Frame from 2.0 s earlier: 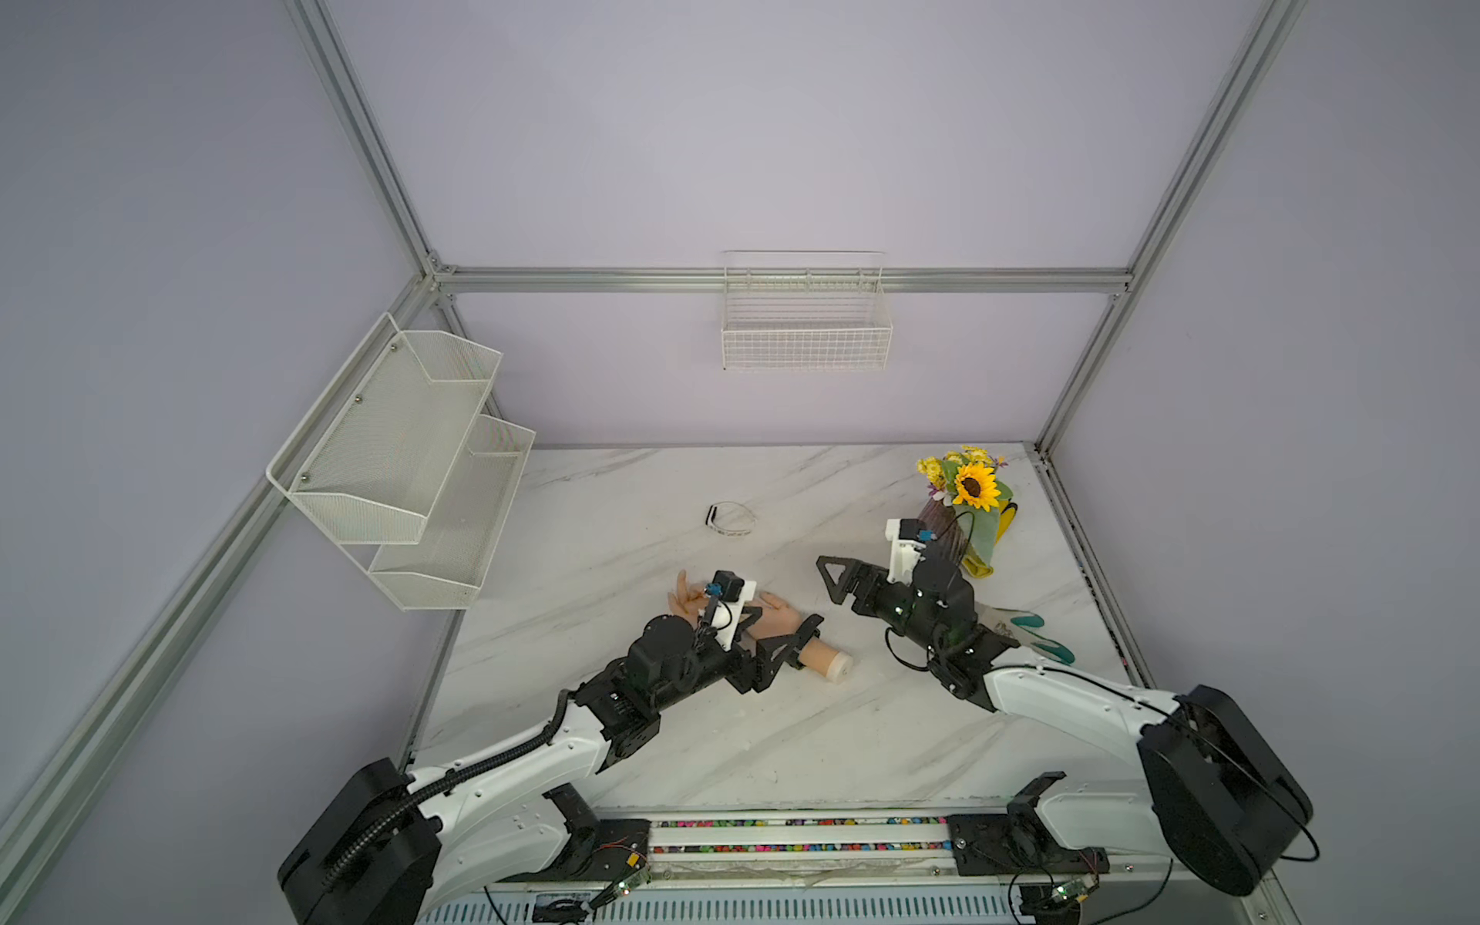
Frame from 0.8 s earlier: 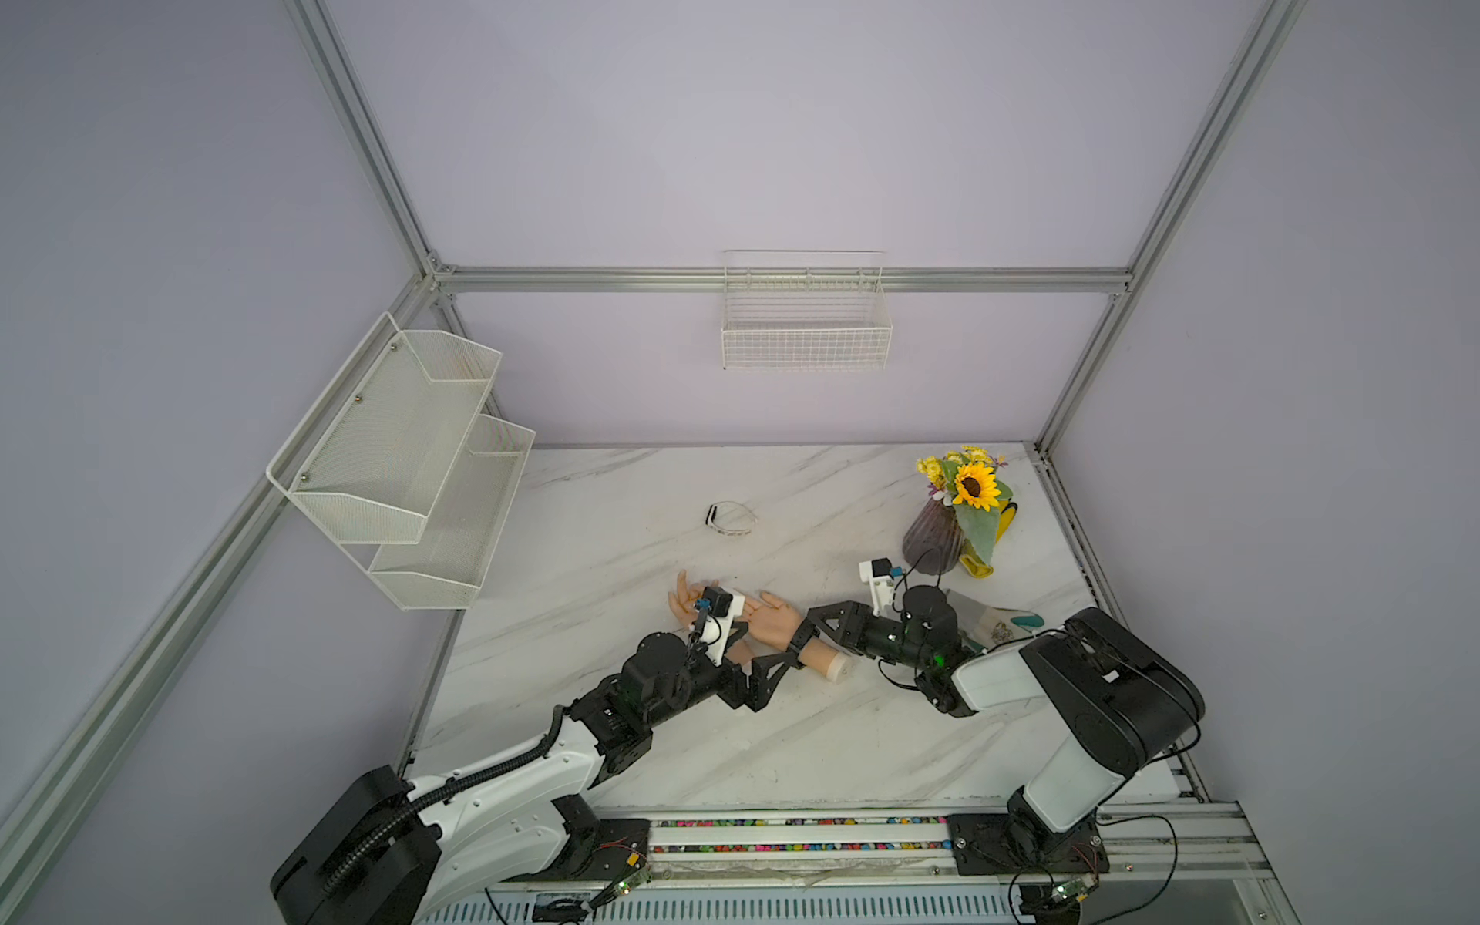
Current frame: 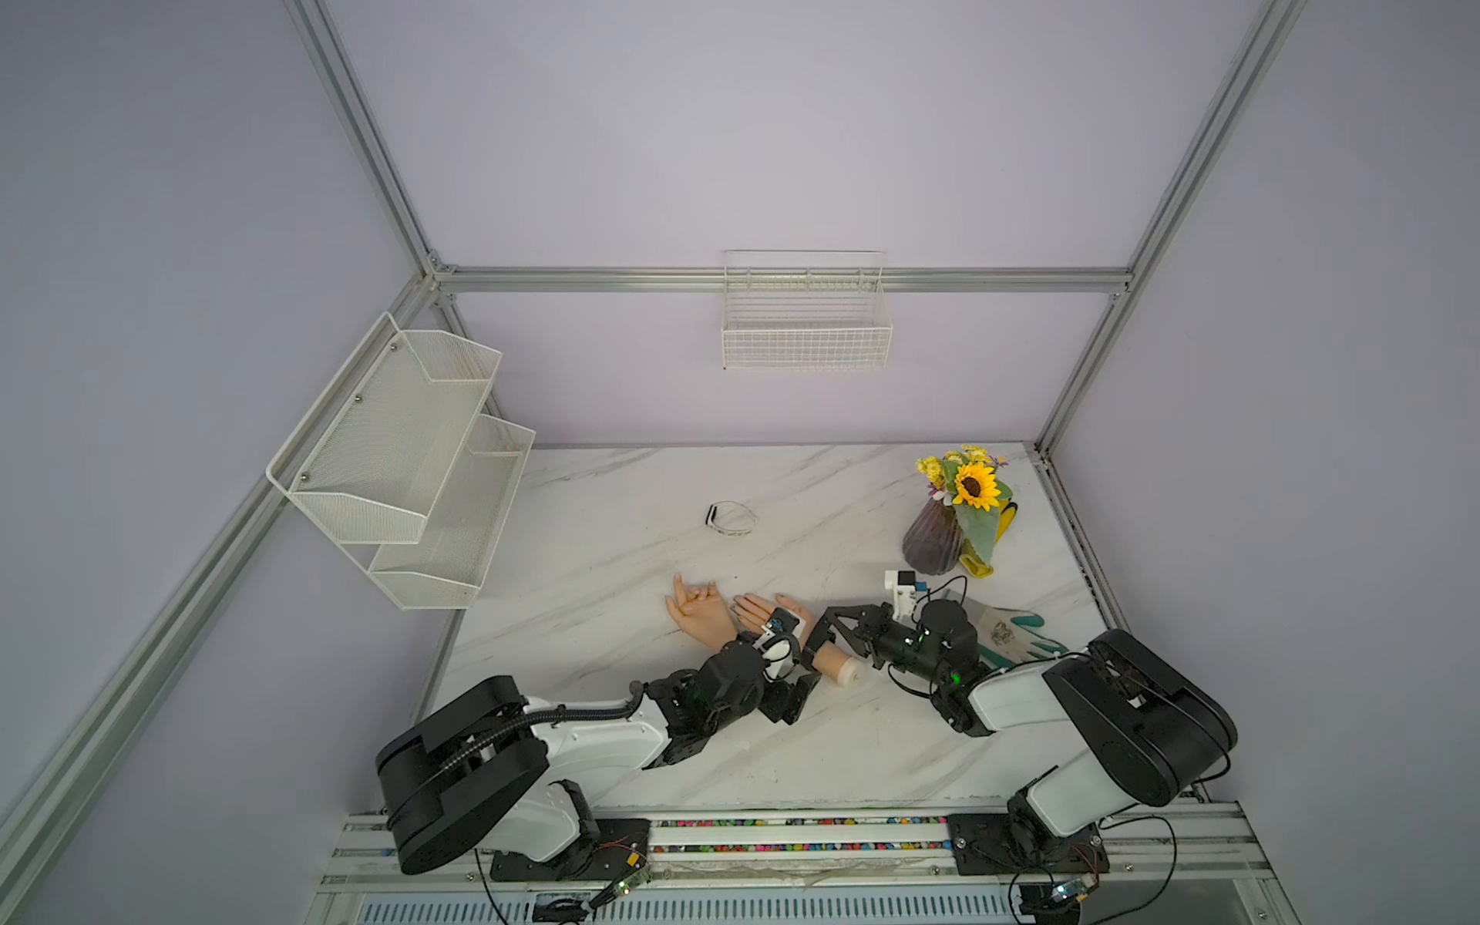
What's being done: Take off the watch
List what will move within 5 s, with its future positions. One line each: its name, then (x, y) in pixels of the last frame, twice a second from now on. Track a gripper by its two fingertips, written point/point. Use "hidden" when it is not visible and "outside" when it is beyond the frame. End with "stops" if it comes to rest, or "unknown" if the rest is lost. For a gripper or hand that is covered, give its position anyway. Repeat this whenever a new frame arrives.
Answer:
robot's left gripper: (780, 644)/(820, 677) (794, 648)/(823, 672) (798, 645)/(813, 657) (792, 628)/(801, 634) (749, 613)/(782, 628) (742, 614)/(783, 630) (770, 639)/(802, 676) (790, 656)/(804, 679) (788, 655)/(798, 671) (779, 653)/(783, 656) (774, 652)/(780, 659)
robot's right gripper: (828, 612)/(829, 613) (830, 611)/(831, 613) (826, 612)/(828, 617) (823, 596)/(847, 610) (786, 635)/(831, 641) (793, 647)/(815, 652) (804, 653)/(818, 657) (803, 658)/(815, 660) (799, 650)/(824, 655) (838, 590)/(869, 595) (782, 630)/(806, 624)

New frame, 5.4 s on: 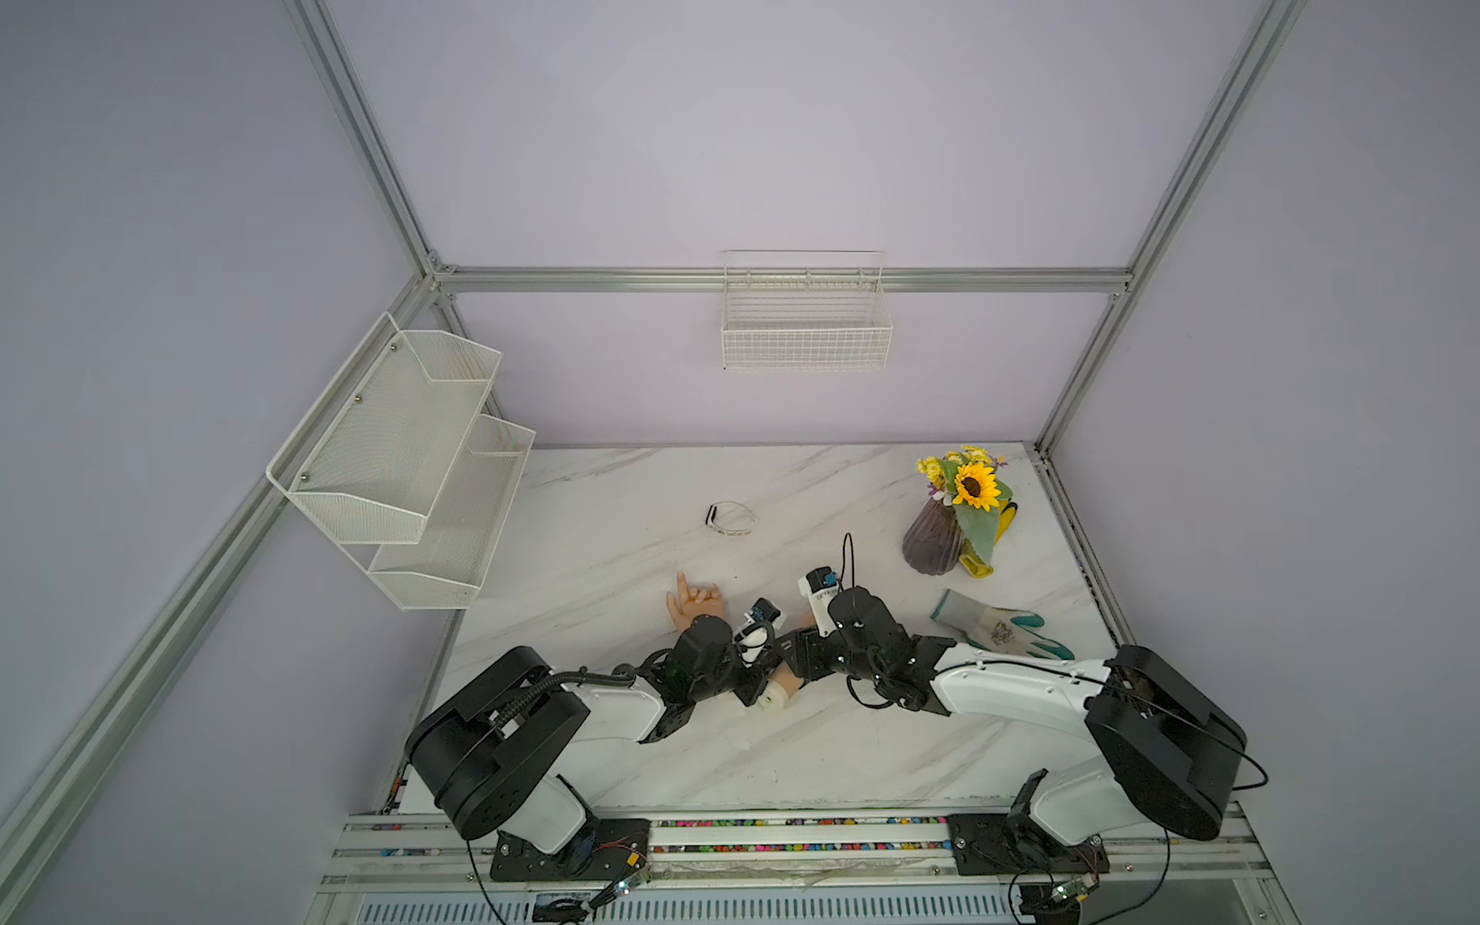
black wristwatch: (793, 652) (796, 651) (800, 650) (802, 649) (796, 640) (775, 615) stops
mannequin hand with straight fingers: (800, 645) (804, 644) (808, 642) (812, 640) (807, 630) (770, 599) stops
robot's left gripper: (776, 650)/(783, 657) (776, 651)/(782, 657) (776, 647)/(782, 652) (786, 645)/(787, 645) (786, 638)/(787, 638) (747, 619)/(748, 619) (753, 622)/(754, 623) (744, 623)/(745, 624) stops
robot's right gripper: (775, 644)/(799, 637) (776, 646)/(794, 640) (780, 645)/(791, 641) (790, 643)/(801, 640) (795, 633)/(805, 632) (792, 641)/(807, 639) (781, 576)/(803, 556) (762, 623)/(775, 605) (750, 619)/(763, 603) stops

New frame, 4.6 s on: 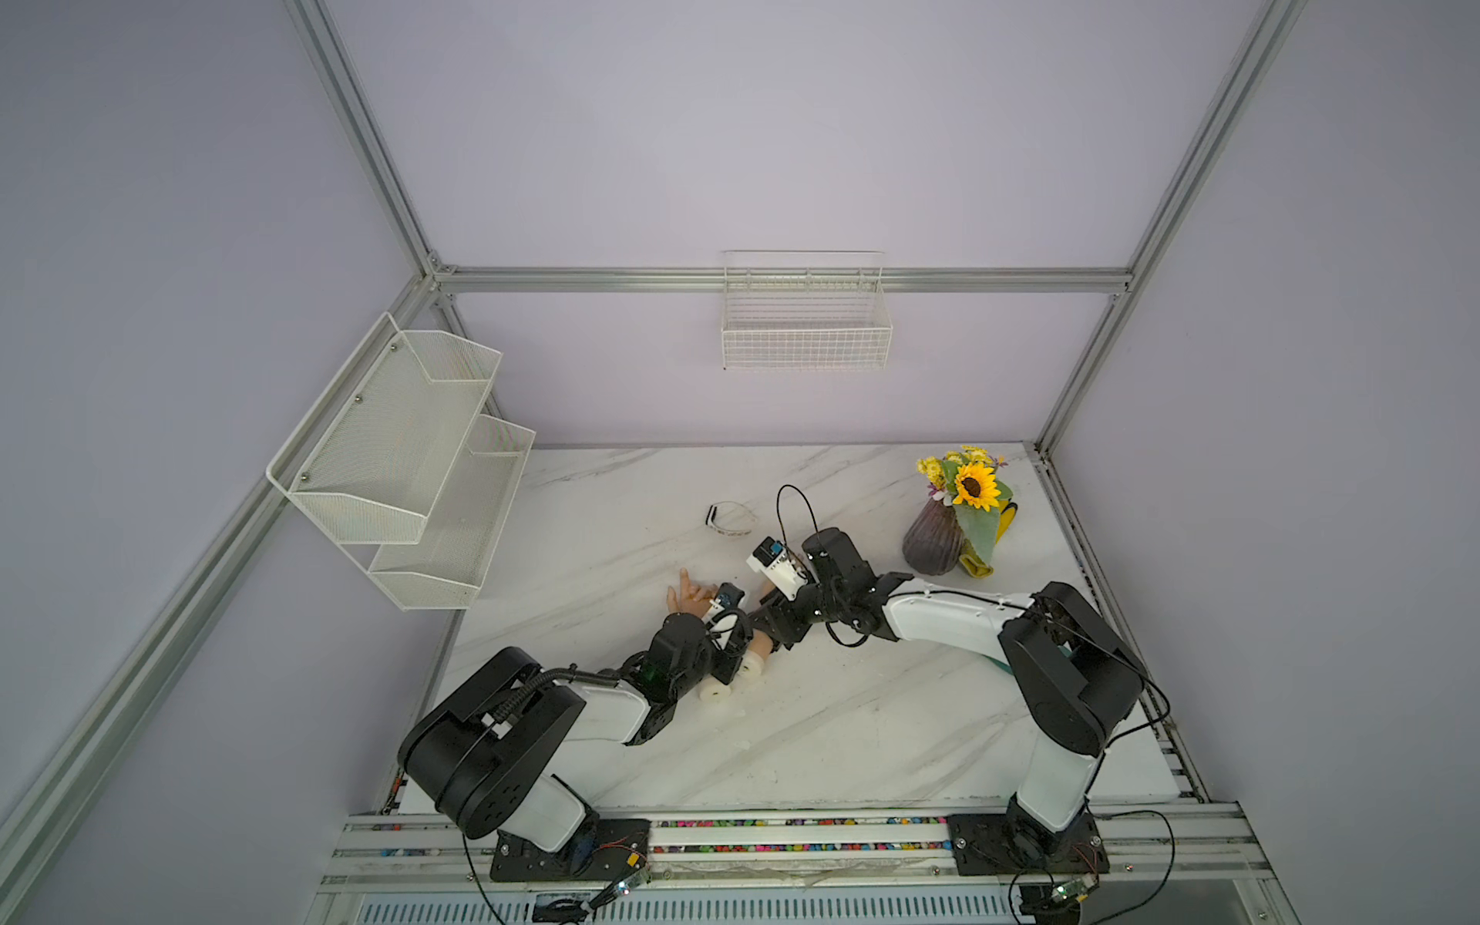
robot's right gripper: (747, 624)/(761, 607) (749, 619)/(759, 609) (760, 623)/(769, 616) (776, 621)/(785, 616) (783, 621)/(792, 617) (778, 621)/(795, 612) (757, 608)/(772, 596) (751, 618)/(764, 606) (755, 611)/(762, 605) (770, 609)/(777, 604) (785, 607)/(793, 602)

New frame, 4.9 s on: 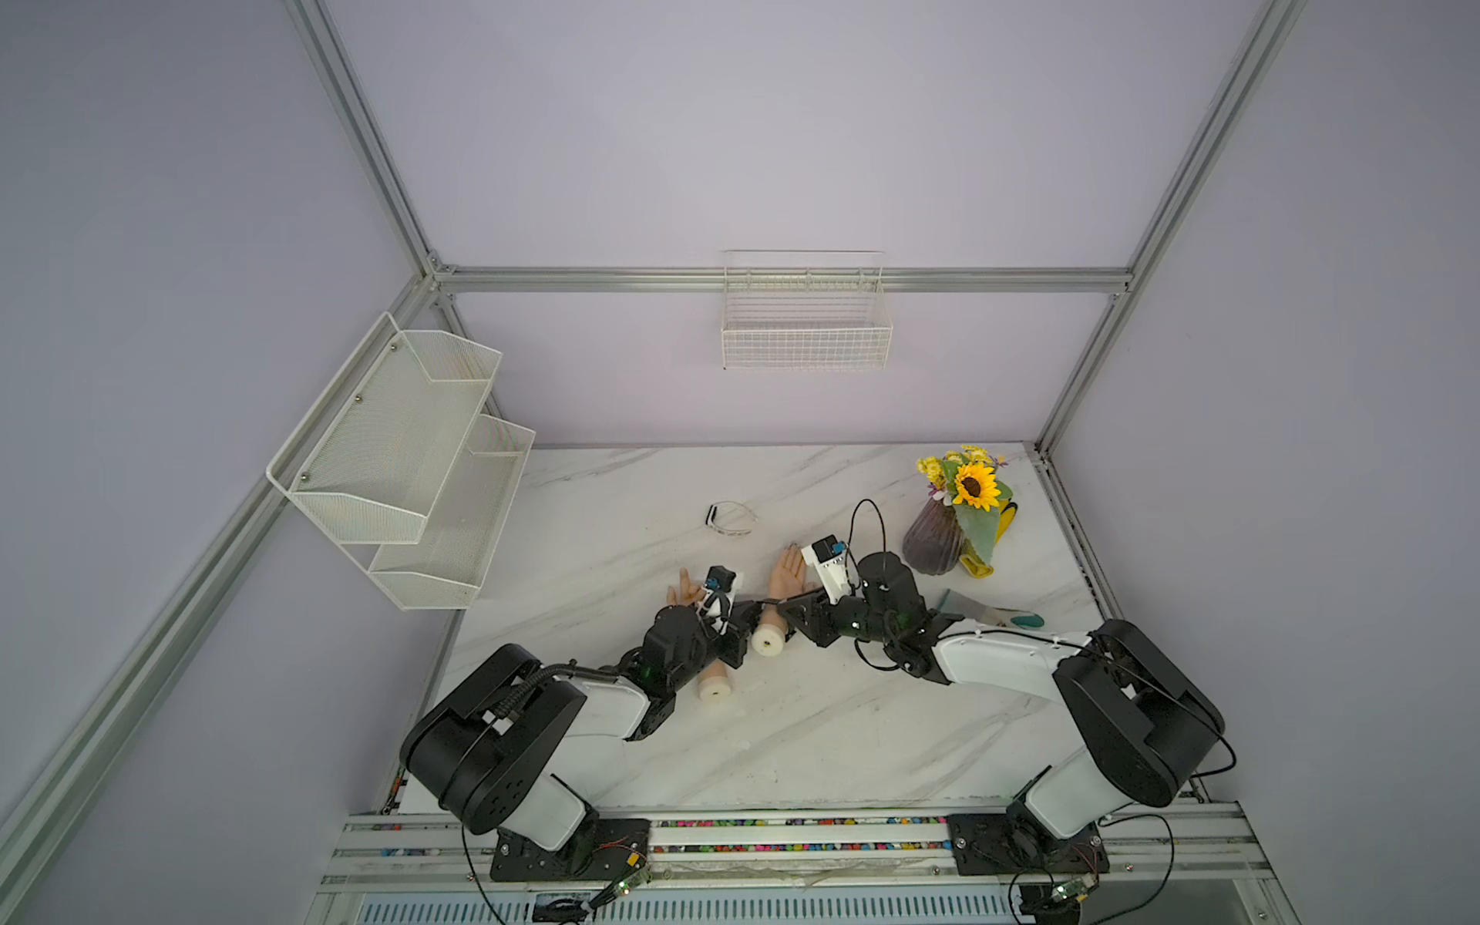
black wristwatch: (772, 610) (771, 613) (770, 616) (768, 624) (770, 625) (774, 624) (777, 630) (780, 629) (784, 627) (809, 601) (802, 617)
robot's left gripper: (750, 604)/(751, 605) (747, 604)/(749, 604) (715, 604)/(729, 609) (735, 606)/(754, 622) (748, 604)/(767, 622) (761, 608)/(769, 617) (764, 613)/(765, 614) (740, 605)/(741, 606) (711, 592)/(755, 609) (688, 568)/(744, 583) (659, 581)/(717, 586)
robot's right gripper: (782, 607)/(790, 602) (793, 607)/(801, 603) (795, 606)/(803, 602) (769, 620)/(777, 614) (767, 623)/(775, 617) (767, 621)/(775, 614) (773, 618)/(781, 612) (799, 610)/(808, 606) (811, 604)/(820, 600) (839, 562)/(851, 562) (828, 592)/(842, 592)

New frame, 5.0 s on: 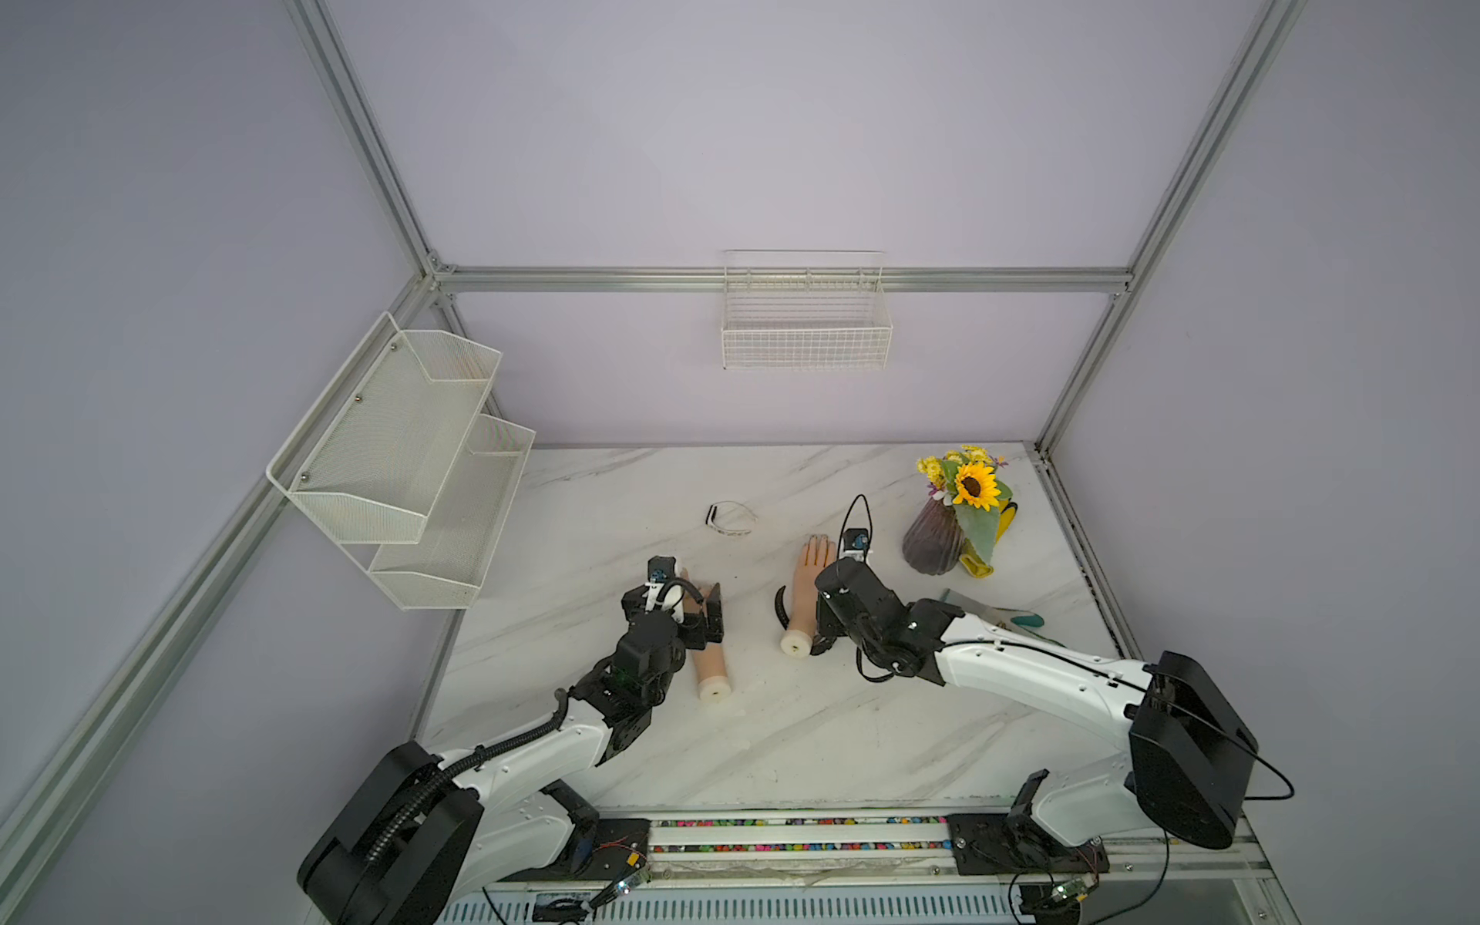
black wristwatch: (802, 617) hidden hidden (742, 479) (709, 495) (703, 532) (714, 548) stops
robot's left gripper: (658, 581)/(717, 586) (639, 585)/(700, 585) (623, 588)/(685, 583) (605, 584)/(667, 575) (603, 597)/(663, 589) (608, 600)/(667, 592) (603, 600)/(666, 591) (586, 591)/(653, 584) (575, 589)/(642, 581) (560, 601)/(628, 593) (542, 593)/(605, 583)
robot's right gripper: (828, 592)/(842, 592) (819, 598)/(833, 598) (813, 532)/(829, 533) (765, 441)/(779, 441) (726, 476)/(734, 479) (714, 517)/(720, 521) (743, 497)/(760, 507) (870, 470)/(899, 474) (976, 532)/(1028, 565) (1040, 549)/(1089, 591) (985, 542)/(1043, 560)

